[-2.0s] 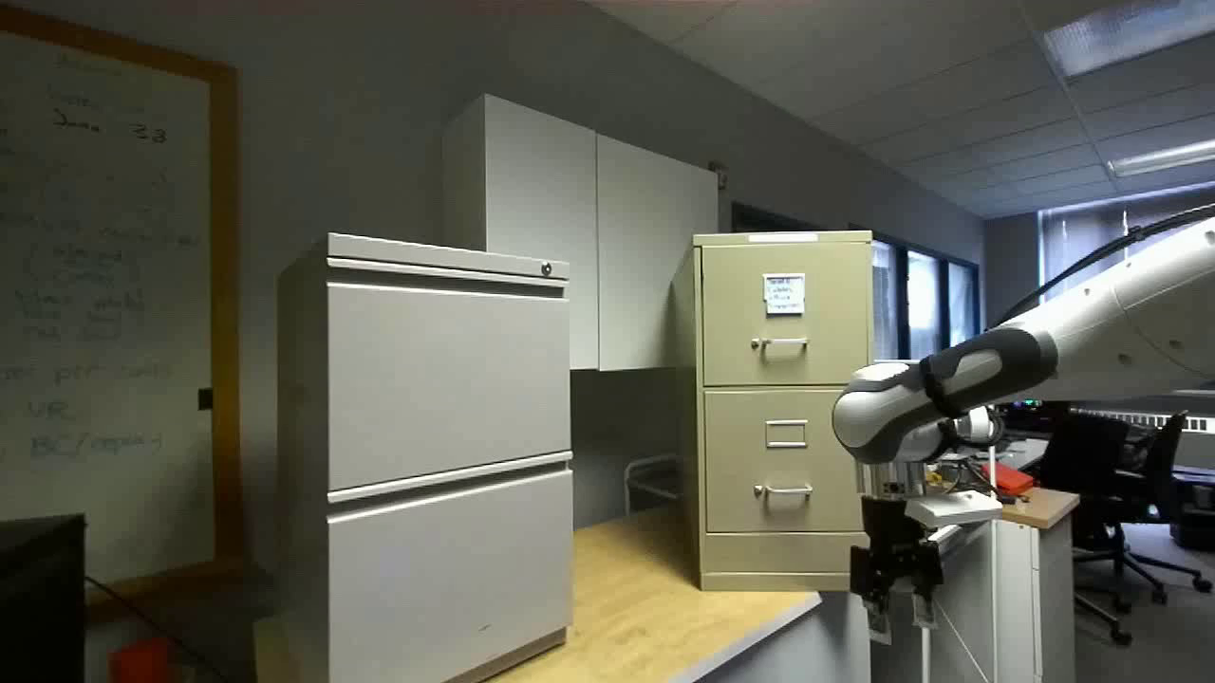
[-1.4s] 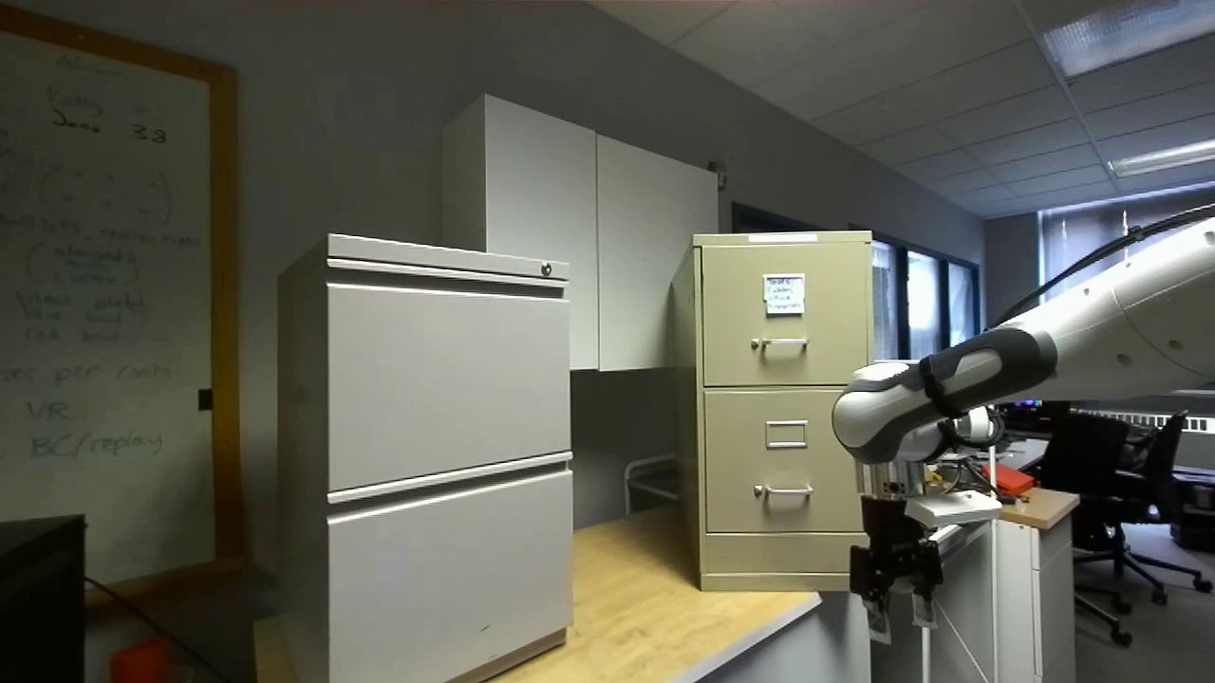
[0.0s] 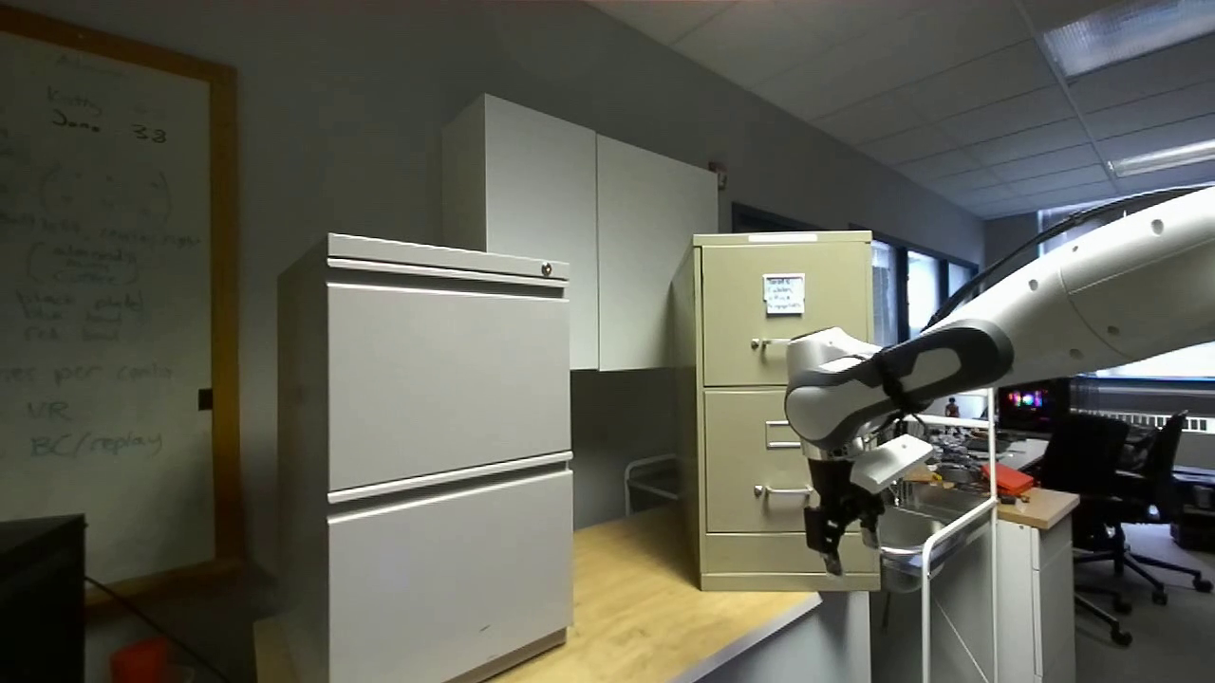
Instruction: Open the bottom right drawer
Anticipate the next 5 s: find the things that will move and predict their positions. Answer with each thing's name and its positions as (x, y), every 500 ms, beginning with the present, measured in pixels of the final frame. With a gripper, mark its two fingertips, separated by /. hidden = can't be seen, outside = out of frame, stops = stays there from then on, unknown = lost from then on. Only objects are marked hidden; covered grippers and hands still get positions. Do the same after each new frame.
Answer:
gripper: (873, 547)/(838, 572) (839, 515)/(809, 547) (831, 490)/(807, 528) (810, 486)/(791, 527) (793, 480)/(777, 521) (787, 478)/(775, 518) (787, 480)/(777, 519) (787, 483)/(779, 521) (784, 493)/(776, 530) (784, 493)/(782, 511) (787, 492)/(786, 499)

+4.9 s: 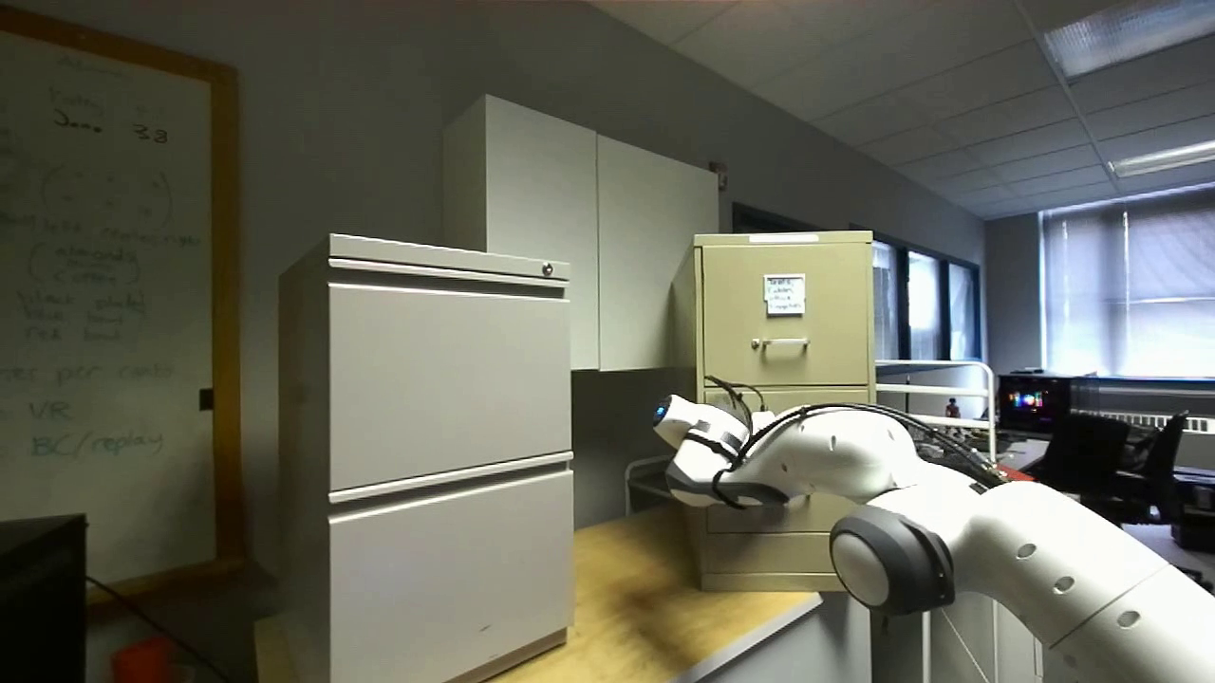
beige filing cabinet drawer: (788, 461) (788, 461) (788, 461) (788, 461) (788, 461) (788, 461) (792, 466) (798, 471) (809, 478) (822, 488) (829, 493)
gripper: (786, 492)/(785, 500) (789, 491)/(789, 498) (789, 491)/(790, 497) (789, 491)/(789, 497) (789, 491)/(790, 498) (790, 493)/(792, 499) (795, 496)/(797, 503) (803, 504)/(805, 511) (814, 514)/(816, 522) (830, 530)/(833, 538) (844, 544)/(847, 553)

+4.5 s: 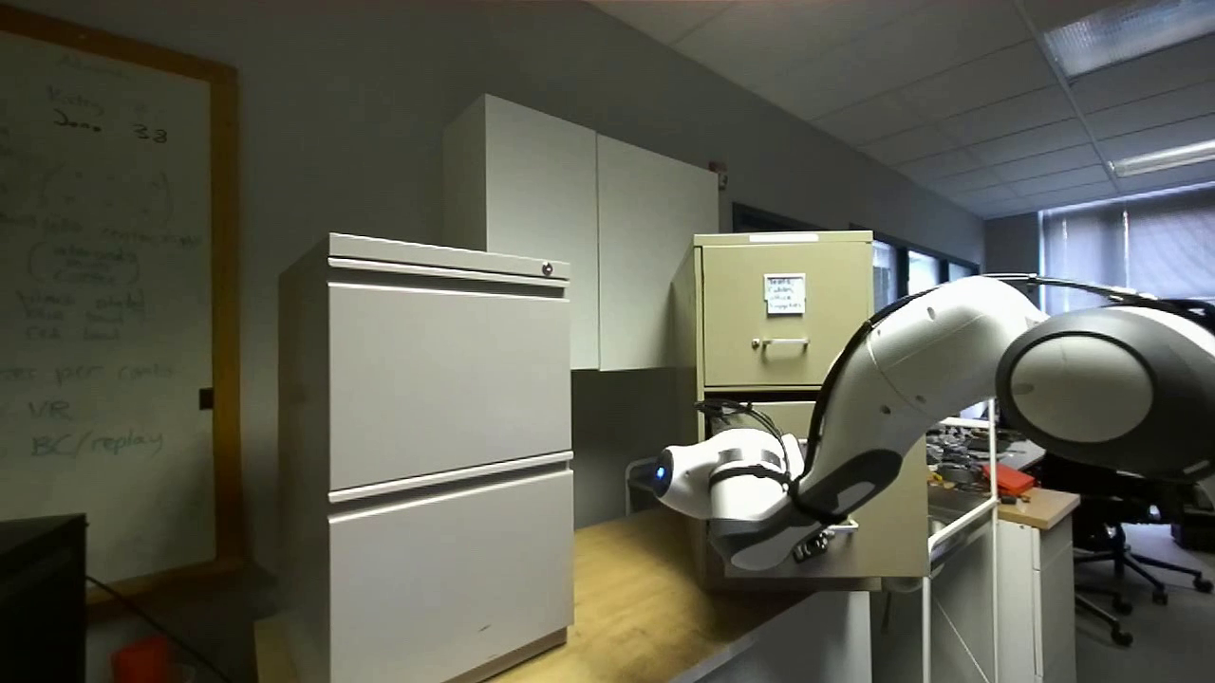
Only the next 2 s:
beige filing cabinet drawer: (822, 488) (828, 493) (834, 498) (840, 503) (845, 507)
gripper: (829, 529)/(831, 537) (844, 543)/(847, 552) (870, 547)/(884, 585) (872, 546)/(894, 601) (881, 547)/(900, 601)

